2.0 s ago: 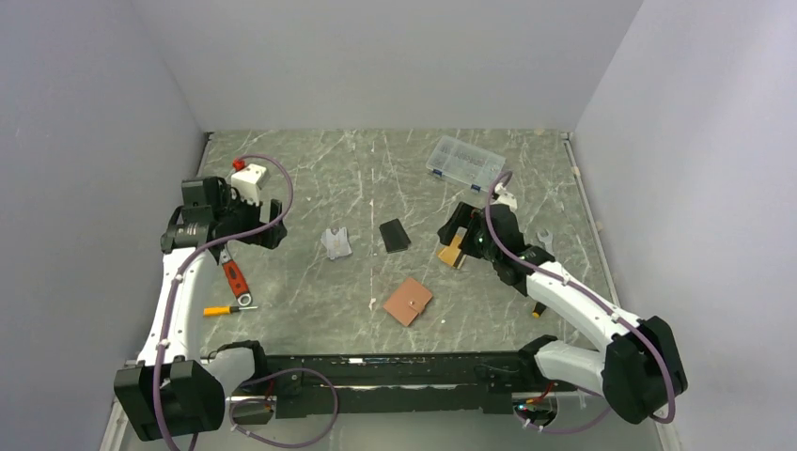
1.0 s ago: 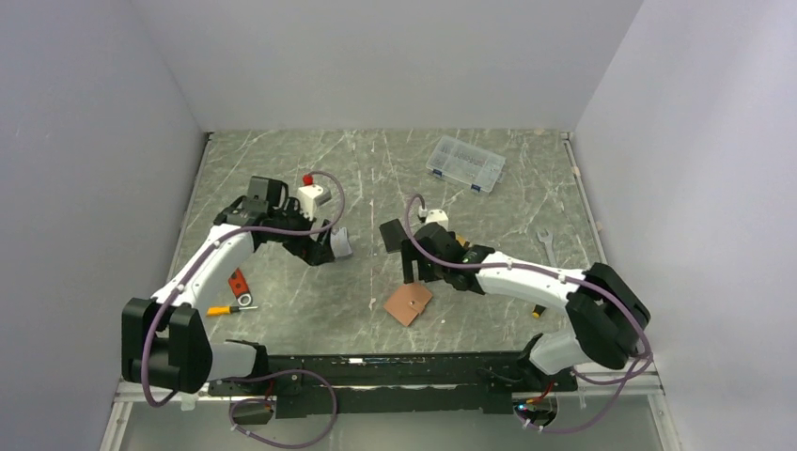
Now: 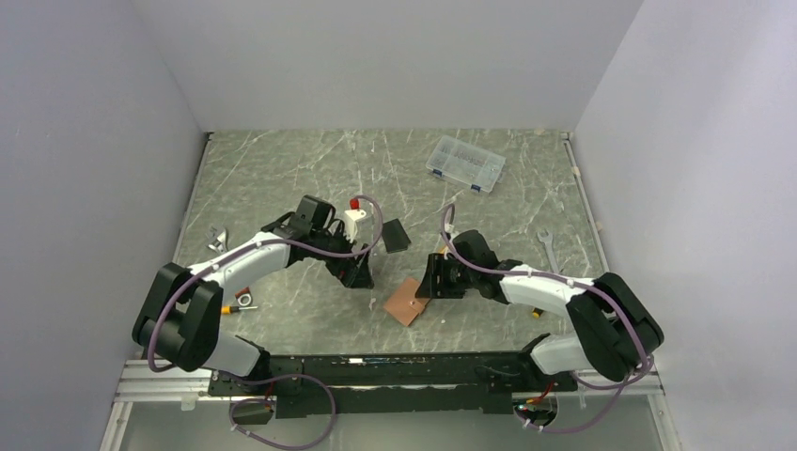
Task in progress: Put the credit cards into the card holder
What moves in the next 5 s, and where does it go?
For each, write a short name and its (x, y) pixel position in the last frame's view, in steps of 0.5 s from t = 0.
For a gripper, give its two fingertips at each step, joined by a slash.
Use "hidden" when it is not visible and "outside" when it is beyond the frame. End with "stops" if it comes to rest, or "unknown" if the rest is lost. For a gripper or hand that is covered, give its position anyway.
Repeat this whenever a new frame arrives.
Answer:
brown leather card holder: (407, 301) (398, 289) (391, 273) (379, 267) (363, 271) (353, 268) (347, 260) (342, 252) (341, 251) (341, 246) (341, 237)
robot's left gripper: (358, 268)/(373, 285) (366, 274)/(378, 289) (358, 257)/(366, 274) (353, 247)/(358, 267) (356, 254)/(354, 276) (354, 259)/(353, 273) (352, 252)/(352, 253) (345, 238)/(346, 238) (345, 237)/(346, 236) (343, 231)/(344, 231) (341, 226)/(342, 226)
robot's right gripper: (416, 294)/(430, 295) (419, 293)/(420, 293) (405, 264)/(405, 264) (388, 264)/(388, 264) (373, 261)/(373, 261) (369, 262)/(369, 262) (363, 243)/(375, 231) (355, 242)/(378, 224) (344, 255)/(364, 236) (344, 242)/(349, 237) (344, 235)/(345, 235)

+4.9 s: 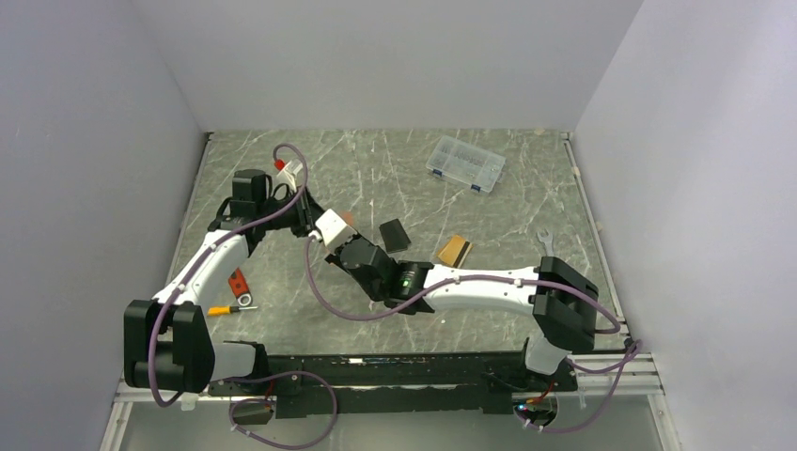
brown leather card holder: (341, 237) (341, 242) (341, 243) (341, 242) (341, 236) (341, 232) (342, 238) (344, 246) (358, 260) (366, 258) (371, 267)
robot's left gripper: (341, 227)/(342, 226) (341, 227)/(342, 226) (341, 230)/(342, 230) (341, 230)/(342, 230) (339, 228)/(340, 228) (339, 224)/(340, 223) (340, 223)/(340, 223) (343, 232)/(344, 231) (363, 250)/(363, 250) (371, 248)/(372, 248) (375, 257)/(376, 257)
robot's right gripper: (344, 236)/(344, 235) (353, 228)/(353, 227) (362, 229)/(375, 221) (341, 246)/(362, 227) (341, 239)/(352, 231) (342, 234)/(343, 234) (344, 231)/(345, 231) (371, 214)/(372, 213) (390, 239)/(403, 234) (380, 263)/(398, 254) (396, 258)/(398, 258)

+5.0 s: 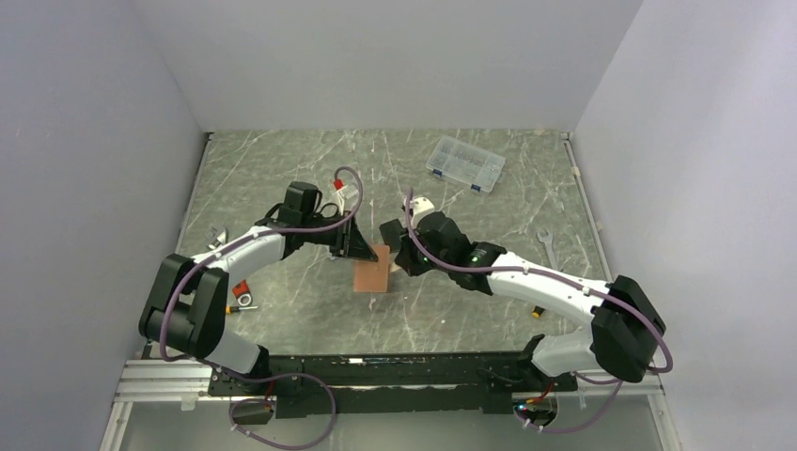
brown leather card holder: (371, 268) (393, 291) stops
silver credit card: (337, 243) (337, 243) (337, 243) (337, 243) (337, 243) (339, 243) (343, 242) (345, 243) (348, 244) (351, 245) (351, 234)
robot's left gripper: (376, 258)/(377, 258) (366, 256)/(377, 259) (319, 225)/(332, 230) (319, 250)/(328, 249) (320, 253)/(329, 250) (323, 248)/(329, 246) (329, 244)/(335, 244) (330, 243)/(336, 244) (329, 242)/(336, 242) (324, 237)/(333, 238) (323, 223)/(333, 223)
robot's right gripper: (398, 259)/(399, 259) (413, 284)/(414, 283) (405, 265)/(423, 259) (352, 239)/(370, 235) (339, 230)/(356, 227) (338, 230)/(349, 229) (342, 232)/(349, 232) (348, 233)/(349, 233) (354, 234)/(355, 234) (356, 233)/(356, 233) (352, 223)/(352, 223)

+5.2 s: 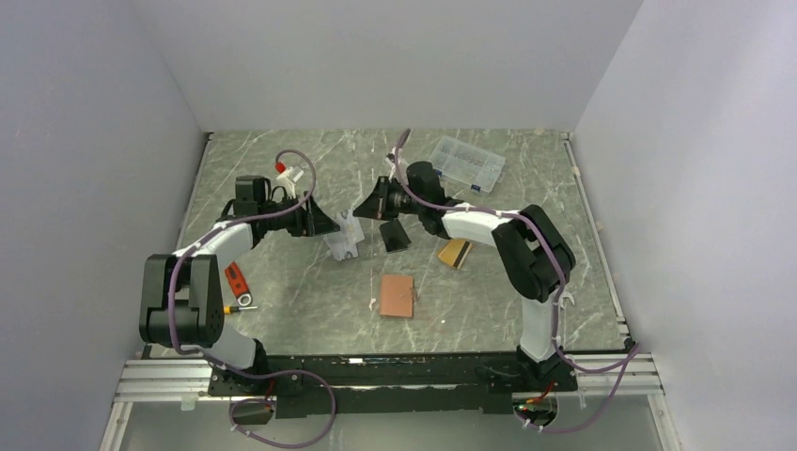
silver credit card: (351, 228) (347, 210) (342, 209) (340, 209) (339, 209) (355, 227) (392, 269) (417, 294) hidden hidden hidden
robot's left gripper: (327, 227)/(339, 227) (334, 222)/(341, 221) (331, 211)/(333, 210) (332, 208)/(332, 208) (331, 207)/(331, 207) (328, 209)/(332, 207) (377, 257)/(387, 269) (369, 269)/(373, 290) (383, 289)/(386, 313) (396, 291)/(395, 322) (390, 287)/(390, 312)
robot's right gripper: (354, 213)/(355, 213) (352, 196)/(352, 196) (349, 196)/(349, 196) (345, 197)/(345, 197) (340, 206)/(342, 207) (349, 212)/(349, 212) (410, 274)/(410, 274) (423, 287)/(423, 287) (434, 295)/(434, 295) stops

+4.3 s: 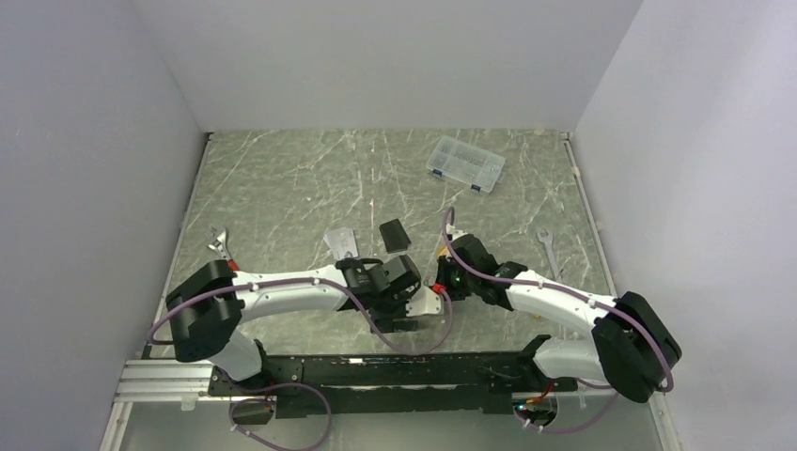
robot's left gripper: (390, 295)/(390, 325) (393, 290)/(392, 319) (383, 275)/(389, 298) (362, 264)/(375, 280) (399, 271)/(410, 298) (398, 263)/(410, 290) (390, 272)/(404, 303) (389, 273)/(398, 291) (382, 259)/(392, 274) (390, 245)/(401, 261) (395, 254)/(395, 255)

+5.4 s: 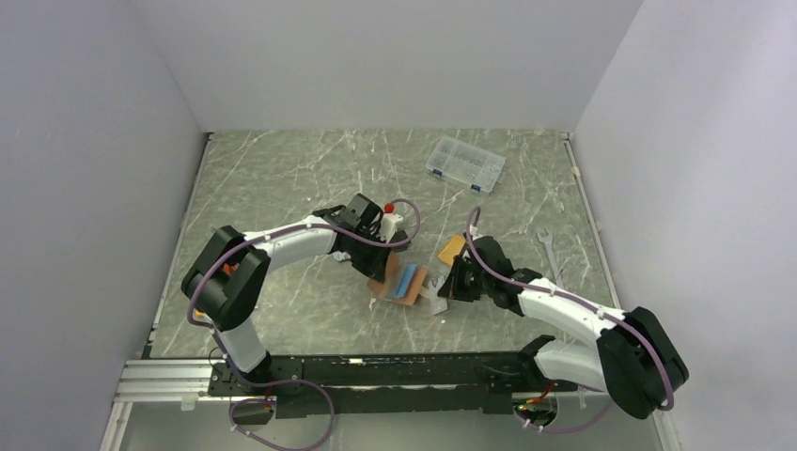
silver credit card: (437, 297) (438, 291) (427, 291) (419, 293) (412, 286) (408, 284) (408, 284) (421, 304) stops
robot's right gripper: (440, 292)/(440, 292) (438, 278)/(439, 278) (428, 288)/(428, 288) (420, 290)/(421, 290) (411, 284)/(411, 284) (407, 281)/(408, 281) (407, 281)/(408, 281) (424, 300)/(424, 300) stops

